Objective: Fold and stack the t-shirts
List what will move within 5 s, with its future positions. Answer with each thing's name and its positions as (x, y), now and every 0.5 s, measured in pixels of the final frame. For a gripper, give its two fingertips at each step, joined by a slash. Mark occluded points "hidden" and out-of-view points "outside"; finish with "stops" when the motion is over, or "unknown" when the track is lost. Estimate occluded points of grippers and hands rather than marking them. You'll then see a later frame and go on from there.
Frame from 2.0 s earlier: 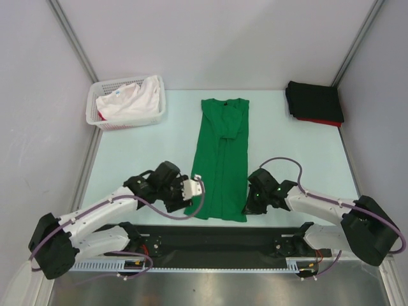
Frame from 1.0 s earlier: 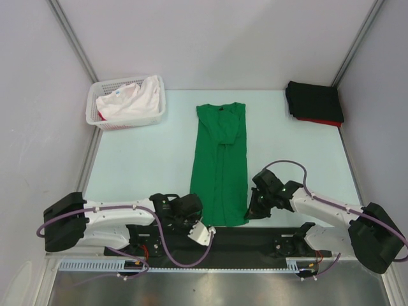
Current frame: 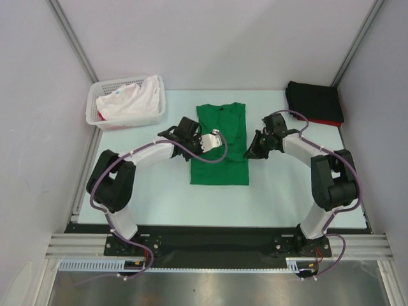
green t-shirt: (221, 144) (221, 143) (221, 143) (221, 143) (221, 143) (221, 143) (221, 143) (221, 152) (217, 162) (215, 160) (216, 152)
robot's left gripper: (196, 153)/(196, 153) (197, 145)/(199, 151) (182, 124)/(190, 133) (178, 131)/(188, 143) (184, 148)/(191, 160) (197, 170)/(198, 184) (196, 174)/(197, 185) (192, 181)/(192, 181) (181, 187)/(181, 187) (188, 140)/(188, 140) (195, 127)/(195, 127)
robot's right gripper: (245, 156)/(245, 156) (244, 147)/(253, 153) (244, 147)/(248, 148) (225, 156)/(229, 156) (231, 132)/(237, 132) (247, 173)/(256, 175) (243, 179)/(246, 180) (243, 182)/(243, 182) (242, 200)/(242, 200) (242, 155)/(242, 155) (247, 140)/(247, 140)

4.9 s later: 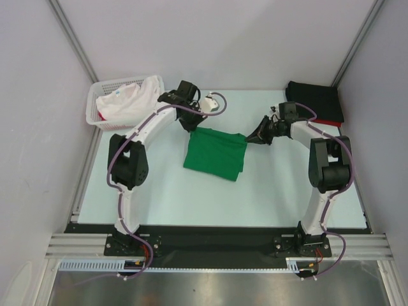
green t-shirt: (215, 153) (216, 151) (217, 150) (216, 149) (235, 132) (261, 110) (285, 99) (296, 92) (302, 93) (308, 95) (313, 96)
robot's left gripper: (194, 129)/(194, 129) (194, 117)/(200, 124) (177, 123)/(187, 132) (162, 130)/(173, 138) (152, 129)/(164, 138) (146, 129)/(159, 138) (146, 129)/(158, 138) stops
robot's right gripper: (246, 140)/(246, 140) (249, 134)/(252, 138) (240, 143)/(255, 153) (236, 151)/(238, 153) (247, 125)/(247, 125) (277, 98)/(277, 98) (299, 80)/(299, 80) (306, 69)/(306, 69) (313, 70)/(313, 70) (333, 76)/(333, 76) (330, 84)/(350, 75)

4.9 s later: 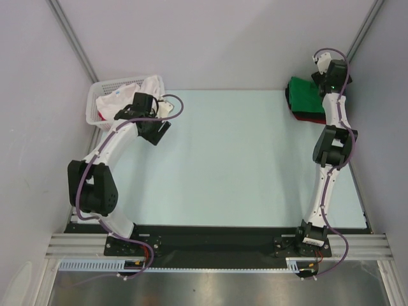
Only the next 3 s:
robot's left gripper: (145, 132)/(157, 141) (145, 132)/(157, 141) (143, 134)/(155, 143) (142, 135)/(155, 144) (143, 145)/(157, 155) (143, 158)/(159, 167) (141, 157)/(158, 165)
robot's right gripper: (329, 85)/(346, 77) (318, 84)/(338, 78) (296, 96)/(313, 95) (289, 107)/(303, 110) (284, 115)/(304, 120) (267, 156)/(287, 159) (270, 161)/(290, 163)

